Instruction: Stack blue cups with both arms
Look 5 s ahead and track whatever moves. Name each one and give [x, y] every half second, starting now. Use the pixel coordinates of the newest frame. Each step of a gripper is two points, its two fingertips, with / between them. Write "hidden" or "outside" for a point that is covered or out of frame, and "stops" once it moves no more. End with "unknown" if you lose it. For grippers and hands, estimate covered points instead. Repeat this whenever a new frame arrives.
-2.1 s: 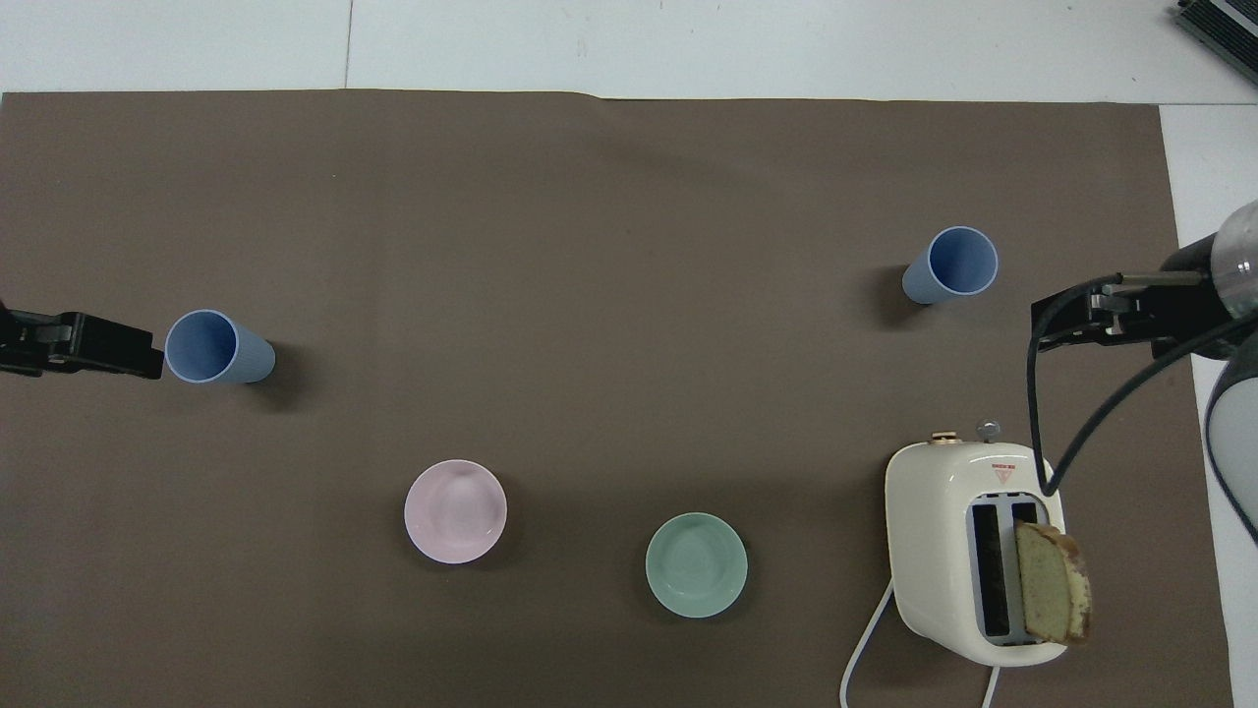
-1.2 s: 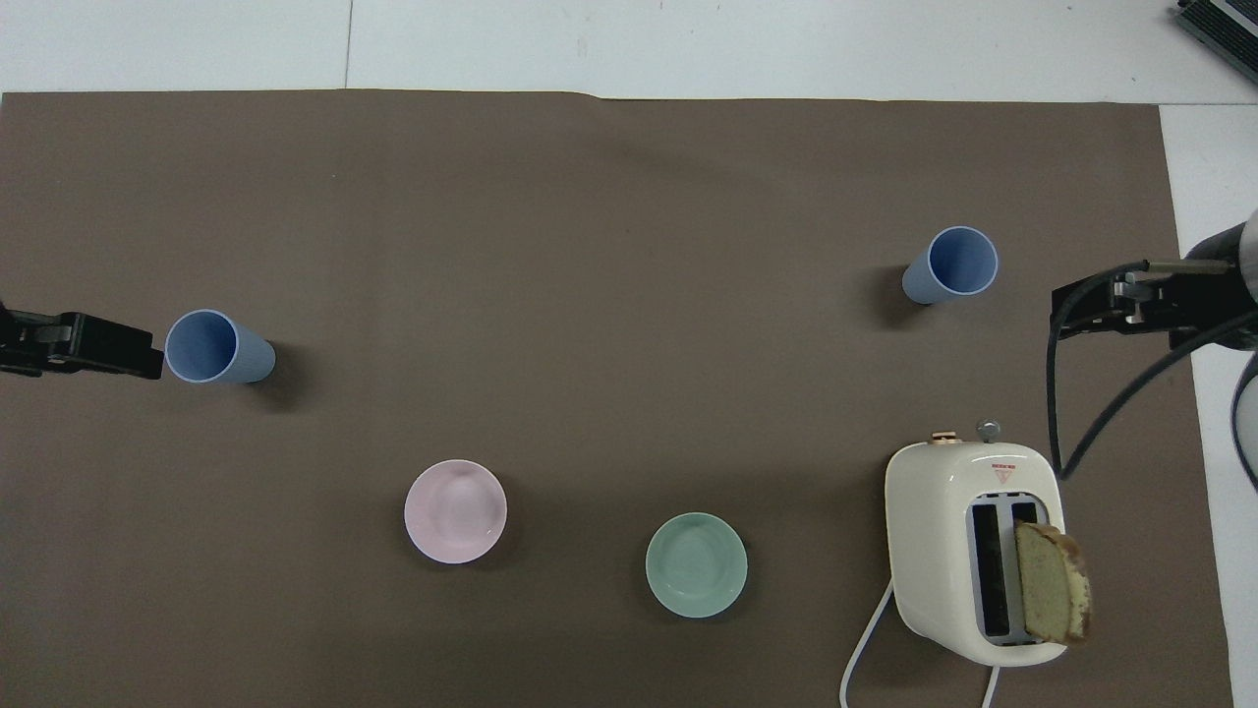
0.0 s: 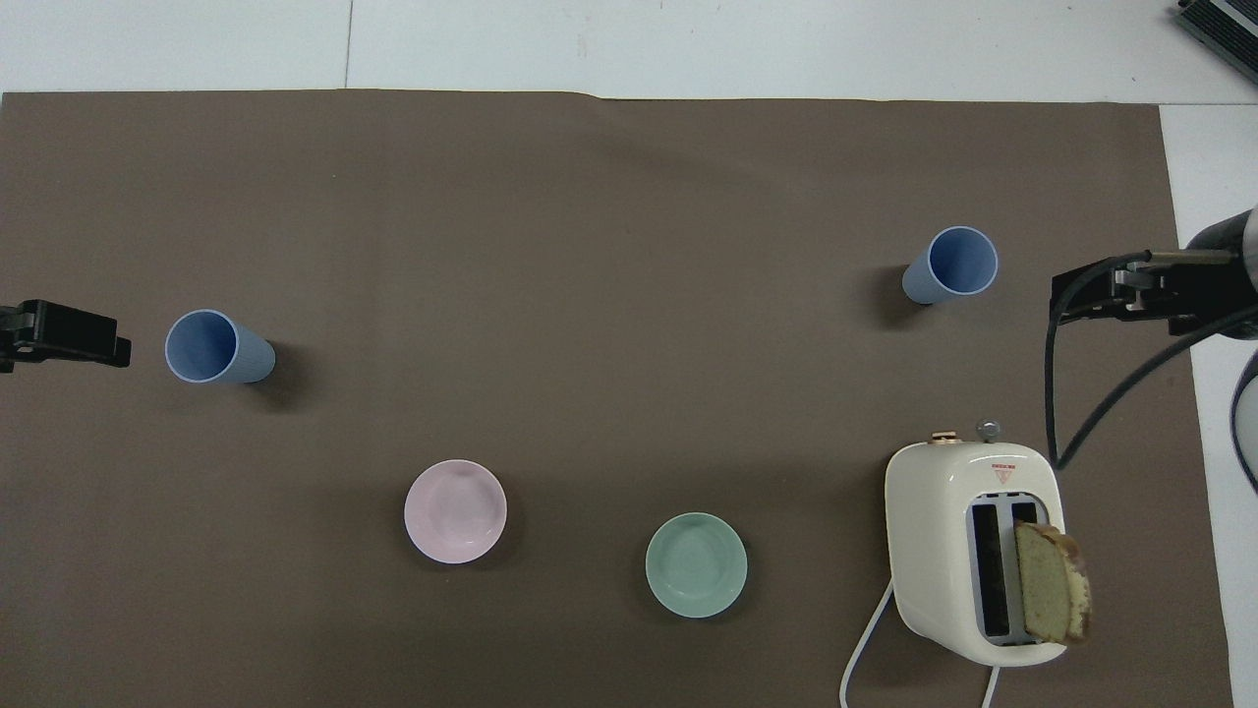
blue cup: [218, 348] [218, 348] [218, 348] [218, 348] [218, 348] [214, 339] [209, 325] [260, 258] [439, 261] [554, 308] [597, 330]
robot's left gripper: [116, 352]/[6, 359] [110, 327]/[16, 344] [130, 312]/[42, 330] [169, 316]/[92, 337] [192, 324]/[119, 348] [197, 338]/[155, 352] [179, 335]/[175, 336] [215, 272]/[211, 274] [411, 276]/[406, 278] [544, 328]/[540, 330] [578, 344]/[574, 346]
robot's right gripper: [1168, 322]/[1056, 313] [1169, 322]/[1057, 313] [1169, 322]/[1057, 313] [1169, 322]/[1057, 313] [1172, 322]/[1060, 313] [1174, 322]/[1062, 312] [1180, 322]/[1067, 312] [1180, 314]/[1068, 303] [1177, 306]/[1066, 296] [1131, 267]/[1032, 256] [1087, 235]/[1002, 228]

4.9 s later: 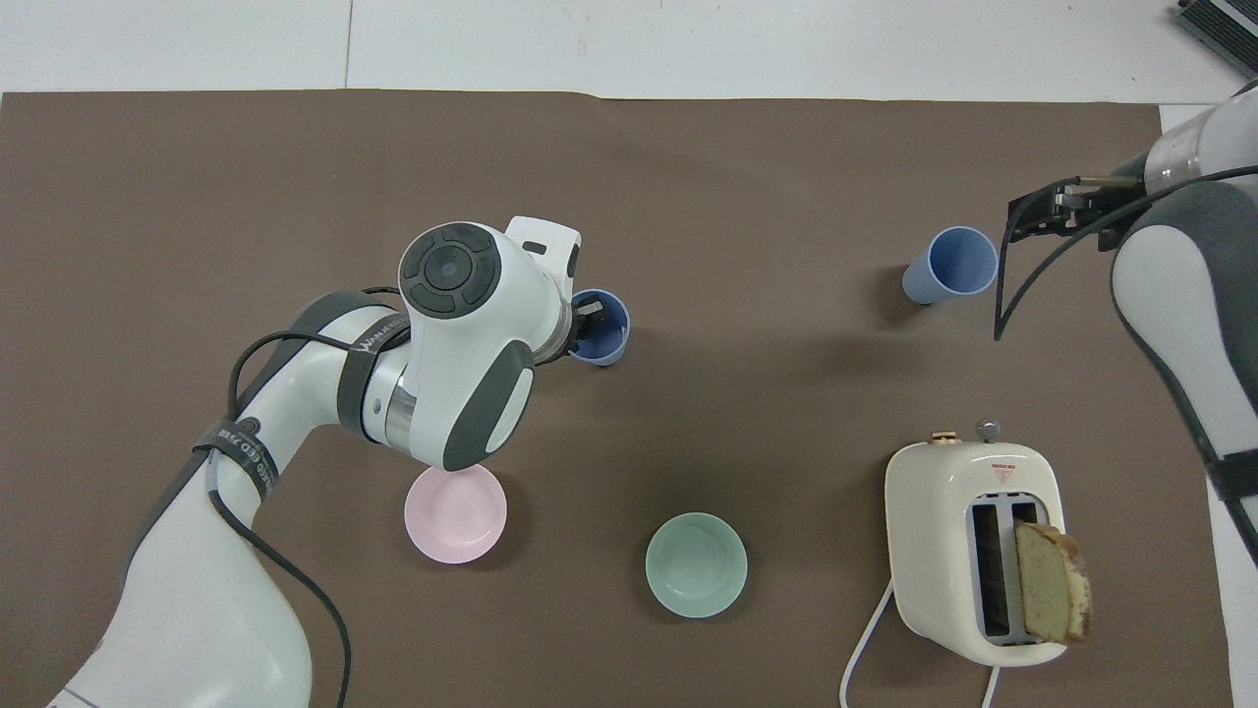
blue cup: [951, 265] [951, 265] [951, 265] [951, 265] [952, 265] [960, 264] [967, 252] [915, 233] [790, 267] [665, 306] [598, 325]
robot's left gripper: [571, 340]/[567, 342] [579, 347]/[575, 349] [585, 325]/[541, 352] [509, 282]/[436, 317] [349, 299]/[261, 319] [200, 334]/[107, 335] [94, 376]/outside [74, 382]/outside [66, 383]/outside [67, 382]/outside [78, 383]/outside
robot's right gripper: [1094, 240]/[1008, 233] [1064, 244]/[985, 237] [1055, 257]/[978, 249] [1033, 268]/[962, 261] [1021, 271]/[969, 265] [1004, 267]/[999, 267] [1011, 253]/[1007, 253] [963, 233]/[959, 232] [828, 270]/[824, 270] [684, 318]/[679, 318] [630, 324]/[625, 324]

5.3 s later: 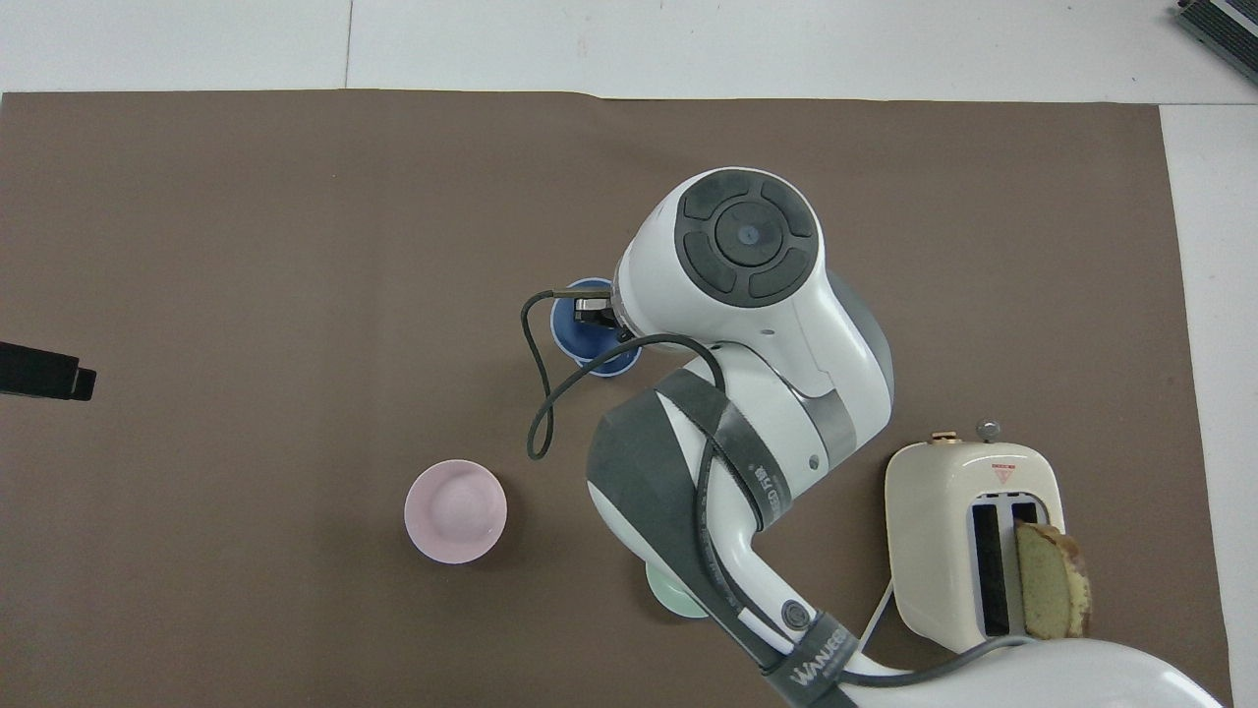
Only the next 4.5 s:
robot's right gripper: [635, 324]/[630, 323] [648, 333]/[644, 332] [651, 341]/[648, 340] [666, 338]/[638, 336] [799, 314]/[711, 299] [1019, 317]/[920, 298] [1135, 343]/[1022, 324] [1145, 345]/[1028, 329] stops

